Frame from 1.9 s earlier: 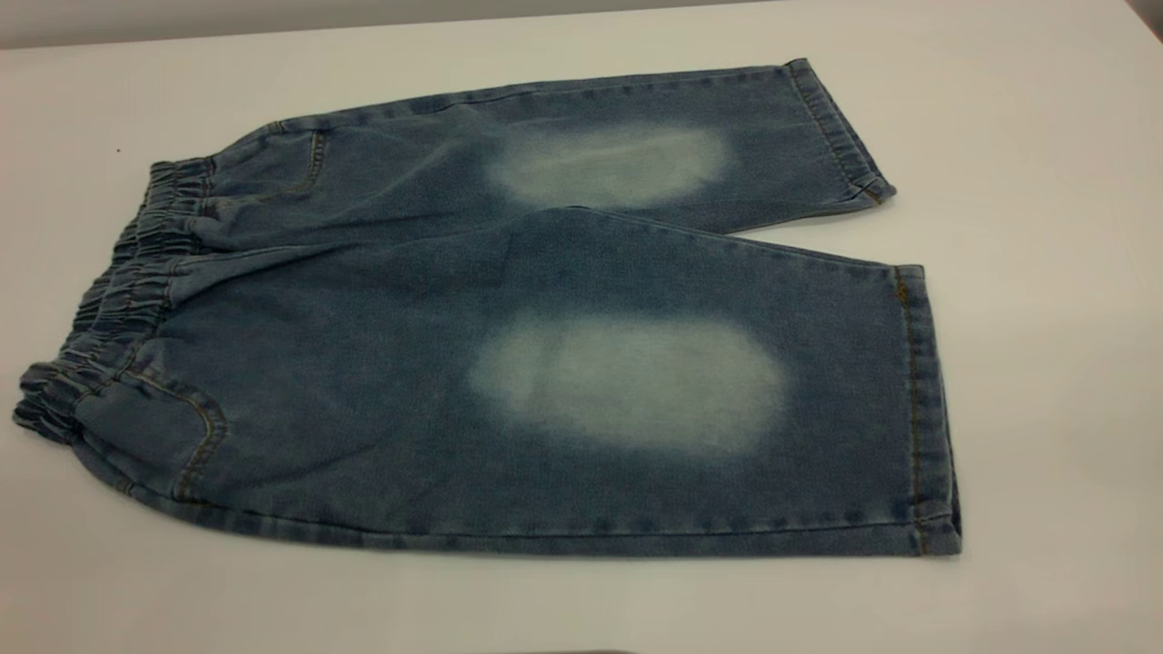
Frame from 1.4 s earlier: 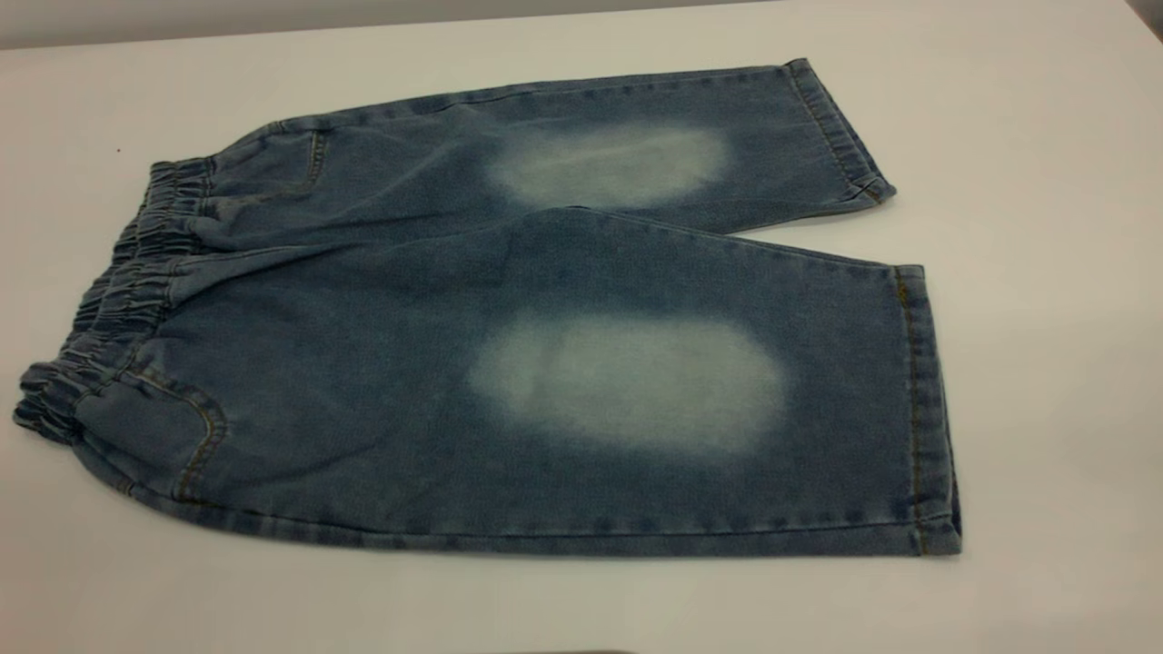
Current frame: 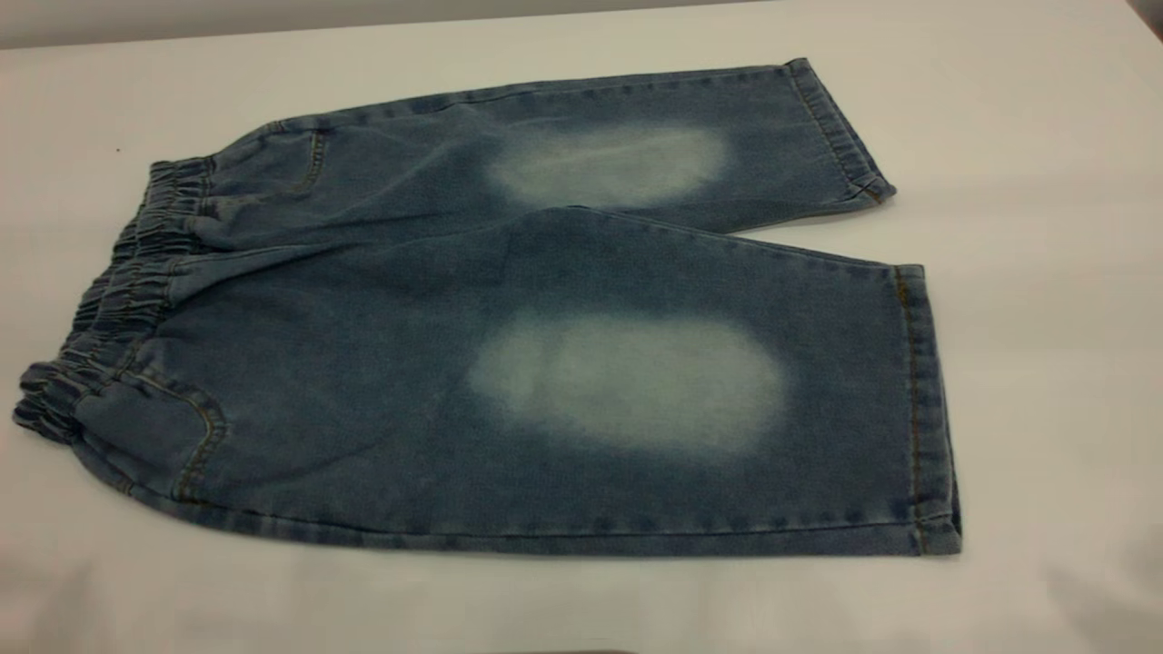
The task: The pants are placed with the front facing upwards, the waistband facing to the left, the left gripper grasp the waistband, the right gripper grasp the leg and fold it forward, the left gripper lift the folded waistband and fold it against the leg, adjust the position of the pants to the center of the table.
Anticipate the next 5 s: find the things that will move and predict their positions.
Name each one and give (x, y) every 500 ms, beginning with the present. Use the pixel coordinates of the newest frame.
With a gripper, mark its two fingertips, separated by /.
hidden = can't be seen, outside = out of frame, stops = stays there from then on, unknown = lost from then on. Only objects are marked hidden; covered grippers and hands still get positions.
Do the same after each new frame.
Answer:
blue denim pants: (512, 320) (512, 320) (512, 320) (512, 320) (512, 320) (512, 320) (512, 320) (515, 320) (519, 320) (525, 314) (532, 306)
robot's left gripper: outside outside outside outside outside/(31, 411) outside/(58, 380) (8, 456)/(82, 404) (41, 457)/(87, 423) (70, 425)/(80, 417) (133, 283)/(142, 277) (112, 210)/(122, 203)
robot's right gripper: outside (1143, 94)/outside (1118, 68)/outside (1125, 52)/outside (1125, 52)/outside (1123, 49)/outside (1123, 49)/outside (1124, 47)/outside (1112, 74)/outside (1064, 351)/(1135, 393) (964, 486)/(1030, 534)

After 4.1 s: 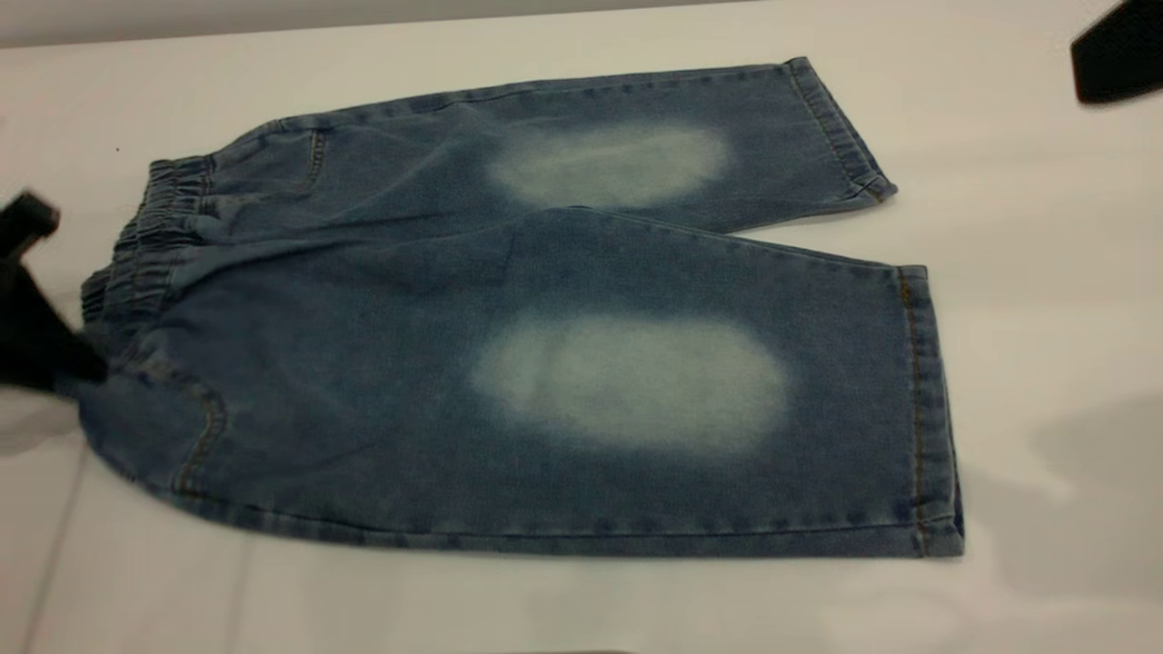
blue denim pants: (520, 320) (526, 312) (533, 305) (532, 299) (530, 293) (528, 287) (528, 282) (530, 279) (533, 260) (539, 208) (542, 159)
robot's left gripper: (82, 398)/(92, 391) (134, 276)/(144, 270) (104, 191)/(114, 184) (101, 184)/(110, 177) (101, 184)/(110, 177) (101, 184)/(110, 178) (101, 184)/(110, 178) (103, 188)/(113, 182) (116, 210)/(125, 203) (116, 158)/(125, 150) (106, 58)/(113, 47)
robot's right gripper: (1109, 102)/outside (1049, 371)/(1120, 415) (949, 494)/(1013, 544) (884, 556)/(939, 611) (835, 489)/(882, 539) (825, 441)/(865, 479) (861, 469)/(864, 471) (837, 422)/(839, 423) (995, 385)/(997, 387) (978, 180)/(979, 183) outside

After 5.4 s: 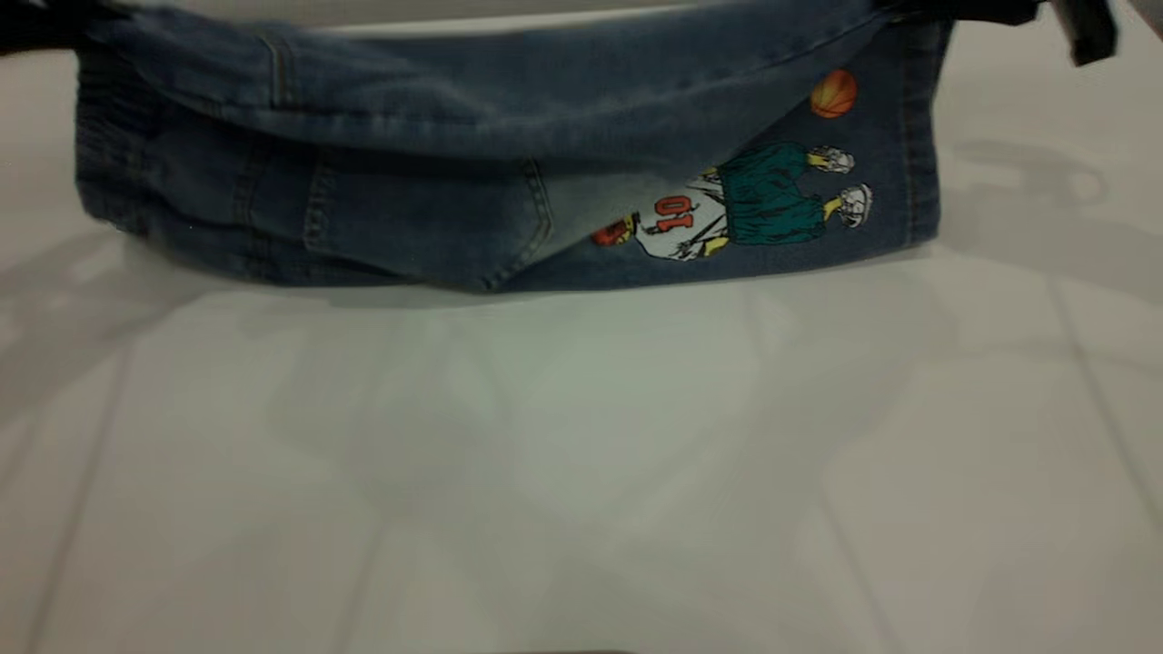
blue denim pants: (512, 156) (512, 167) (511, 171) (500, 182) (487, 185) (487, 185) (488, 185) (489, 185) (489, 185) (494, 189) (494, 164)
robot's left gripper: (112, 67)/(118, 55) (156, 118)/(159, 107) (173, 146)/(176, 135) (162, 170)/(191, 121) (109, 132)/(133, 59) (47, 276)/(103, 224) (78, 312)/(131, 258) (124, 279)/(166, 220) (124, 300)/(167, 244) (155, 290)/(163, 280) (163, 173)/(170, 164)
robot's right gripper: (878, 4)/(879, 6) outside (804, 18)/(806, 22) outside/(804, 56) outside/(762, 54) (698, 12)/(726, 85) (682, 26)/(714, 96) (683, 28)/(715, 97) (683, 31)/(716, 99) (573, 81)/(616, 144) (426, 107)/(489, 152)

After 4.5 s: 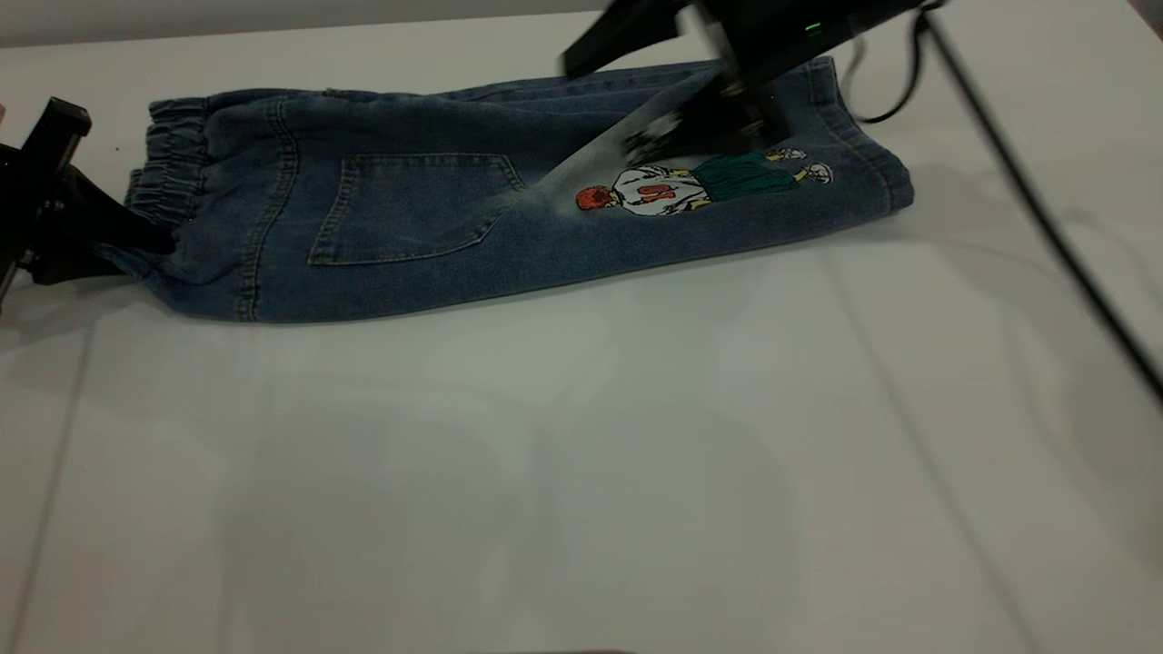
blue denim pants: (494, 189) (494, 163) (487, 145) (449, 162) (475, 177) (531, 189) (561, 189) (579, 193) (586, 200) (598, 198) (596, 198)
robot's left gripper: (156, 290)/(163, 280) (164, 167)/(171, 158) (162, 2)/outside outside outside outside outside (565, 20)/(576, 15) (611, 93)/(637, 84) outside outside
robot's right gripper: (564, 86)/(609, 148) (424, 103)/(487, 147) (424, 178)/(488, 209) (404, 164)/(465, 189) (504, 219)/(562, 235) (601, 69)/(656, 90) outside outside outside outside outside

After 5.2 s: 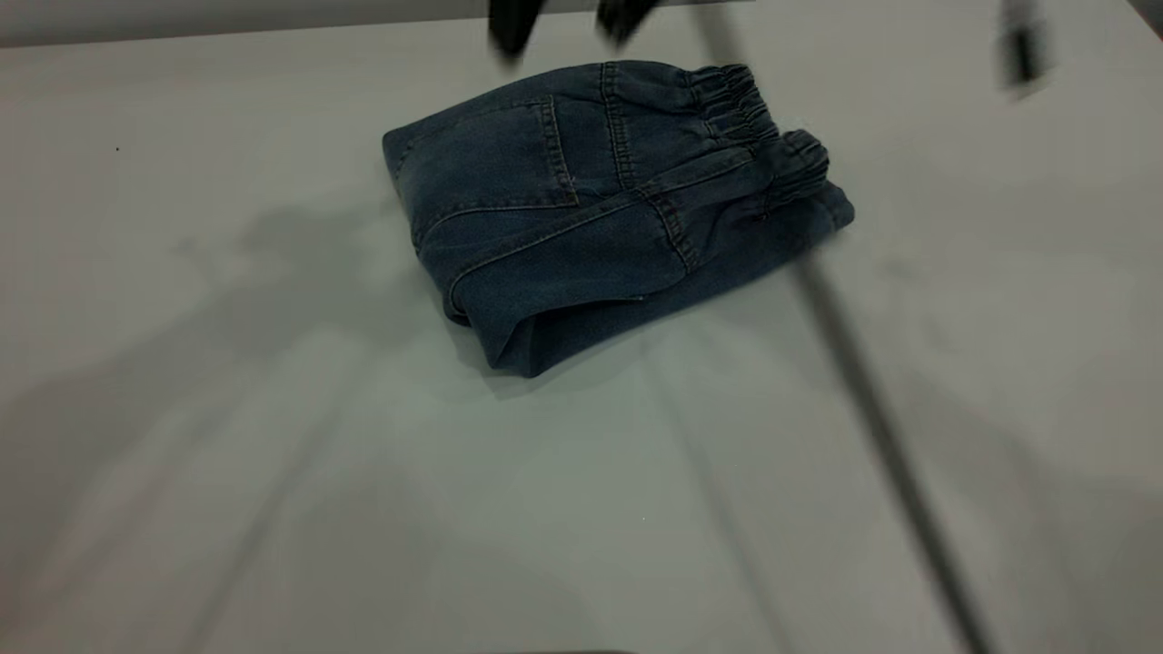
blue denim pants: (596, 198) (596, 204) (597, 211) (609, 215) (623, 213) stops
robot's right gripper: (521, 72)/(595, 59) (579, 224)/(642, 194) (558, 284)/(628, 265) (554, 285)/(628, 285) (558, 268)/(630, 276) outside outside outside stops

